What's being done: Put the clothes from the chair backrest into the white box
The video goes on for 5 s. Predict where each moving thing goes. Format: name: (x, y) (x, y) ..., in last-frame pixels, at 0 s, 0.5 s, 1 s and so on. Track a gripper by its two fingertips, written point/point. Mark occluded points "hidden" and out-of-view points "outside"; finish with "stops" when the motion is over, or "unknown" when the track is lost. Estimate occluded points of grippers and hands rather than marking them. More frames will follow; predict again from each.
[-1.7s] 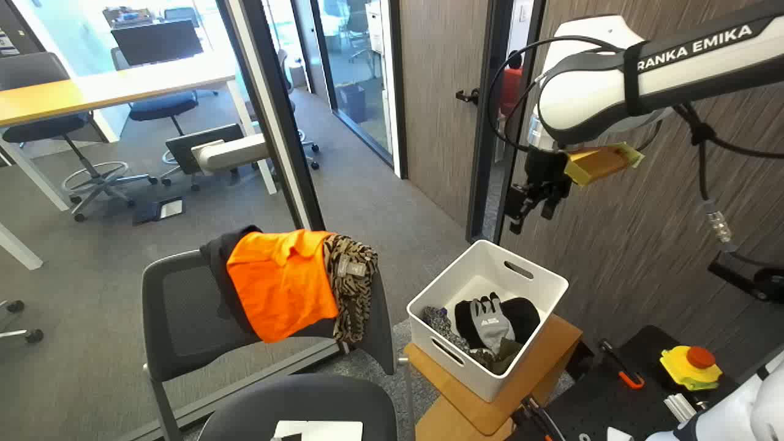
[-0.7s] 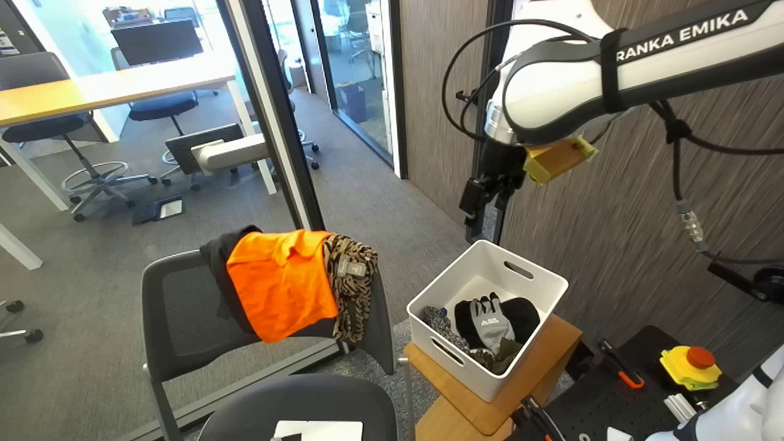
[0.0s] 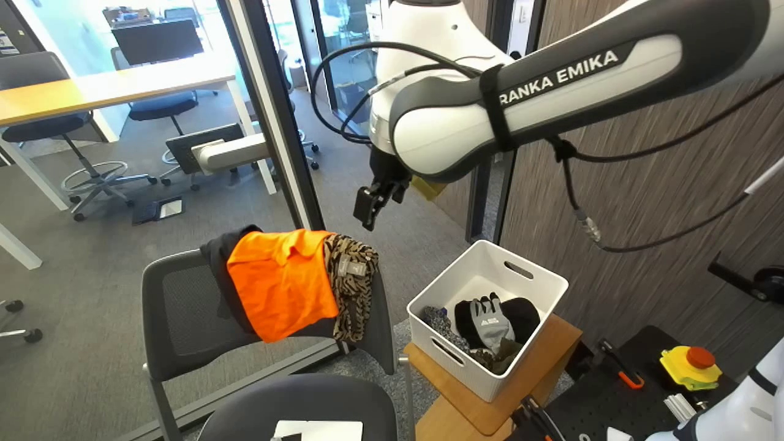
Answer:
orange cloth: (282, 279) (282, 279) (282, 279) (282, 279) (282, 278) (282, 277) (281, 276) (279, 275) (277, 275) (278, 250) (286, 212)
tiger-print cloth: (347, 282) (347, 282) (347, 282) (347, 281) (347, 279) (347, 278) (346, 277) (345, 276) (343, 275) (338, 264) (334, 243)
gripper: (396, 201)/(370, 227) (343, 198)/(317, 227) (314, 212)/(288, 241) (307, 235)/(284, 264) (306, 218)/(285, 248) (315, 210)/(295, 243) (327, 214)/(307, 246) (319, 229)/(306, 249) (312, 233)/(304, 245) (307, 220)/(303, 225) (316, 177)/(310, 181)

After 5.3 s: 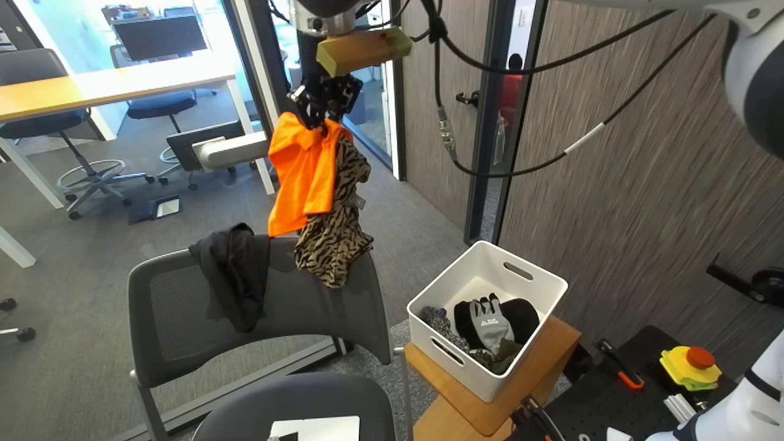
orange cloth: (304, 168) (380, 125) (462, 153) (482, 210) (470, 254) (469, 271) (472, 279) (475, 286) (478, 294) (481, 300) (481, 300)
tiger-print cloth: (334, 214) (375, 201) (477, 212) (488, 263) (469, 303) (469, 315) (470, 321) (471, 323) stops
gripper: (333, 137)/(326, 140) (398, 102)/(390, 103) (490, 119)/(481, 119) (500, 202)/(492, 201) (479, 245)/(473, 244) (477, 260)/(471, 259) (487, 268)/(481, 266) (498, 272)/(486, 268) (510, 274)/(479, 265) (528, 250)/(491, 251) (566, 239)/(532, 254)

